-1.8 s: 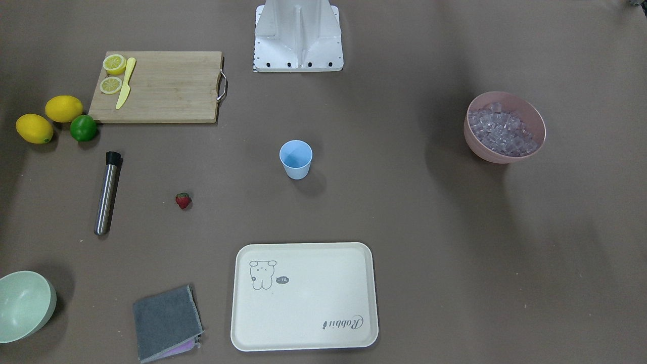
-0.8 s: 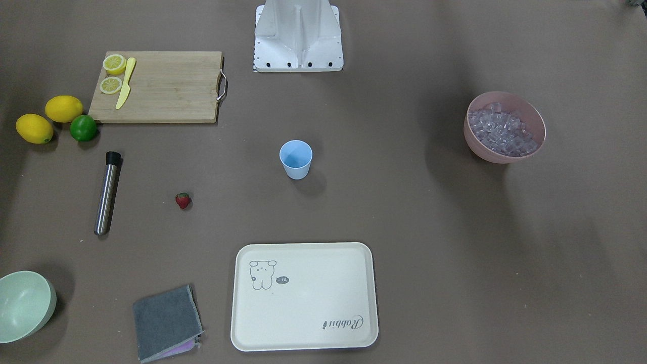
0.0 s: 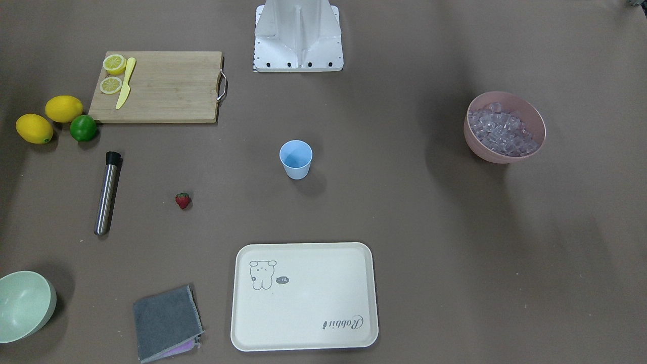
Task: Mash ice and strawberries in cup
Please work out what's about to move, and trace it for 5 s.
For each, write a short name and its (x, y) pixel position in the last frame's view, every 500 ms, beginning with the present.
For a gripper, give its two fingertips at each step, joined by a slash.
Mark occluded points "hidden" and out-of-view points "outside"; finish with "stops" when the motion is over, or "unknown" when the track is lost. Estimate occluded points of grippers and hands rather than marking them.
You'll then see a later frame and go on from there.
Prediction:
robot's left gripper: outside outside outside outside/(632, 137) (597, 143)/(566, 140) (548, 136)/(519, 134) (527, 130)/(498, 125) (527, 131)/(498, 125) (529, 130)/(502, 124) (527, 131)/(504, 125) (523, 130)/(506, 126)

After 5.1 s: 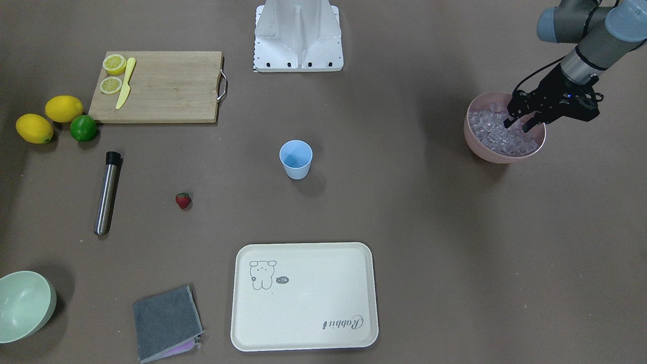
clear ice cube: (515, 125) (515, 125) (514, 125) (514, 125) (513, 125) (513, 124) (513, 120) (494, 127) (469, 138) (430, 143) (378, 144)
robot's left gripper: (523, 130)/(506, 126) (524, 128)/(507, 124) (522, 127)/(505, 123) (519, 127)/(505, 123) (516, 127)/(506, 124) (513, 124)/(503, 121) (517, 122)/(507, 119) (509, 132)/(499, 129) (485, 141)/(474, 138) (422, 146)/(410, 145) (355, 137)/(342, 138)

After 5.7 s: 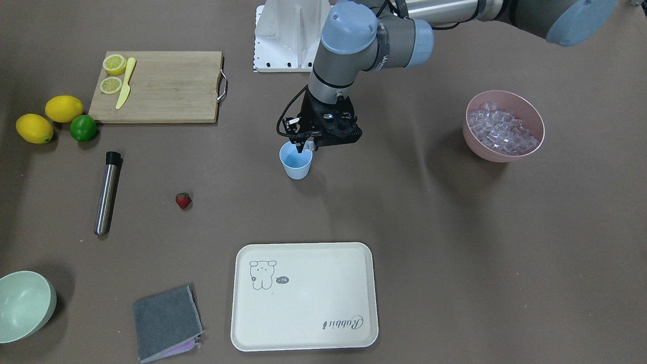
clear ice cube: (308, 146) (303, 154) (298, 162) stops
robot's left gripper: (314, 148)/(301, 150) (305, 153)/(292, 154) (311, 151)/(287, 154) (334, 147)/(299, 149) (380, 144)/(345, 143) (442, 143)/(407, 139) (517, 140)/(483, 132) (572, 134)/(539, 125) (556, 134)/(524, 126) (533, 132)/(504, 125) (517, 131)/(489, 123)

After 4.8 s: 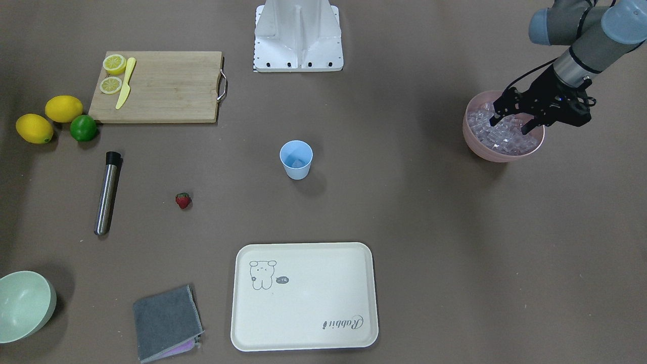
robot's left gripper: (519, 132)/(490, 124) (519, 129)/(491, 121) (519, 125)/(492, 116) (513, 125)/(487, 116) (509, 126)/(483, 116) (500, 131)/(475, 121) (495, 133)/(474, 124) (494, 132)/(475, 124) (492, 131)/(475, 124) (489, 131)/(479, 126) (487, 129)/(477, 124)

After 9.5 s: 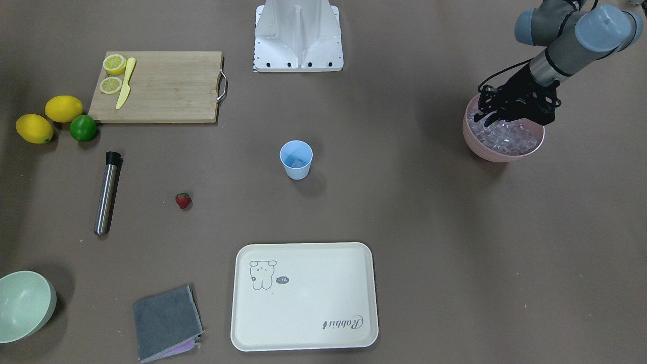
clear ice cube: (482, 121) (487, 118) (466, 121) (427, 130) (379, 135) (322, 135) (312, 144) (303, 153) (294, 162) stops
robot's left gripper: (484, 124)/(476, 120) (487, 120)/(479, 116) (484, 126)/(475, 122) (448, 136)/(438, 133) (381, 137)/(371, 135) (316, 137)/(305, 136) (303, 147)/(292, 147) (305, 152)/(293, 152) (318, 149)/(288, 148) (377, 141)/(346, 137) (454, 140)/(425, 132)

